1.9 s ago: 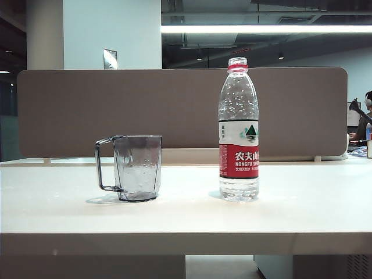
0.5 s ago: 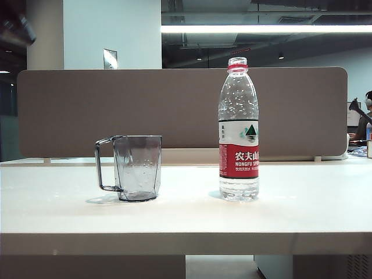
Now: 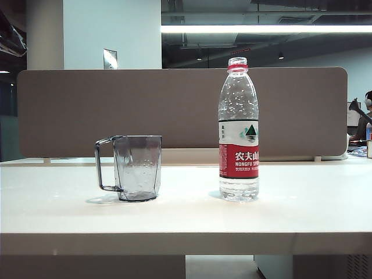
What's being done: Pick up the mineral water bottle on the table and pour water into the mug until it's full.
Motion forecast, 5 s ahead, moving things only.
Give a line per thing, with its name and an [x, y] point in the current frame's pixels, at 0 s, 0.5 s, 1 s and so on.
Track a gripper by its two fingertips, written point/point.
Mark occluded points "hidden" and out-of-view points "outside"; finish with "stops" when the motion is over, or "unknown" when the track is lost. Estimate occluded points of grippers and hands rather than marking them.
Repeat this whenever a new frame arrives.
clear water bottle with red label: [238, 131] [238, 131] [238, 131] [238, 131] [238, 131] [238, 131] [238, 131] [238, 131] [233, 131] [229, 131] [223, 123]
robot's right gripper: outside outside outside outside outside [315, 90]/[316, 90] [253, 132]/[300, 134] [219, 146]/[261, 149] [205, 143]/[245, 146] [218, 146]/[236, 147] [222, 151]/[237, 141]

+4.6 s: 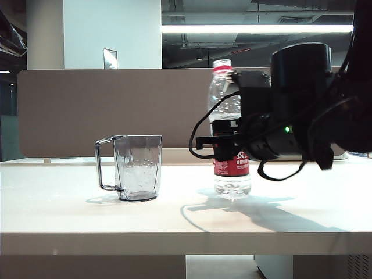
clear water bottle with red label: [228, 131] [221, 120] [213, 108] [218, 110] [222, 111] [227, 98] [223, 96] [222, 95] [214, 94] [213, 114] [216, 121]
robot's right gripper: [216, 147]/[235, 145] [227, 146]/[239, 132] [218, 122]/[225, 104] [227, 122]/[229, 102] [231, 121]/[229, 102] [233, 105]/[232, 85] [232, 105]/[229, 85] [230, 103]/[227, 84] [221, 108]/[224, 88] [205, 129]/[225, 125] [202, 142]/[222, 141]

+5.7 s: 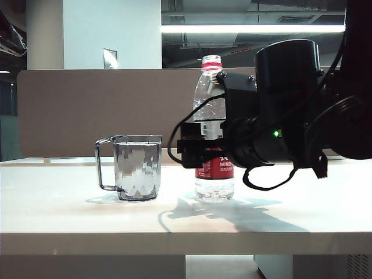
robot's right gripper: [185, 151]/[229, 151] [204, 158]/[248, 156] [283, 105]/[283, 104] [316, 98]/[317, 98] [360, 174]/[361, 174] [366, 174]/[367, 174] outside outside outside outside outside

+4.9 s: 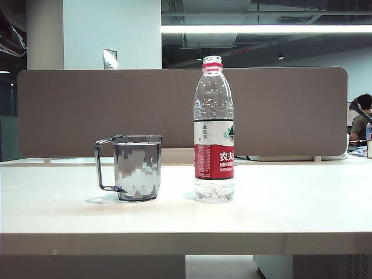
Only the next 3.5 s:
robot's left gripper: [23, 53]/[23, 53] [23, 53]/[23, 53] [16, 57]/[16, 57] [4, 57]/[4, 57] outside outside outside outside

